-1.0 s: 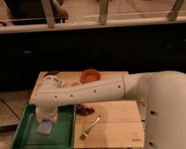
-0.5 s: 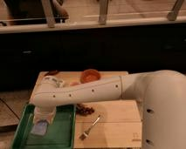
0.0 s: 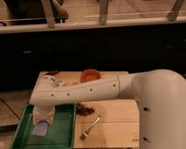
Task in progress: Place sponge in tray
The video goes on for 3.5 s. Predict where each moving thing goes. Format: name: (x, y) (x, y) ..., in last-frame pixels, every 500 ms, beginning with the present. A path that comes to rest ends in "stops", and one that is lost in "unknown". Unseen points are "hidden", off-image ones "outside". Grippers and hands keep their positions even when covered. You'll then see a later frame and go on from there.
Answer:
blue sponge: (41, 128) (50, 130) (60, 132) stops

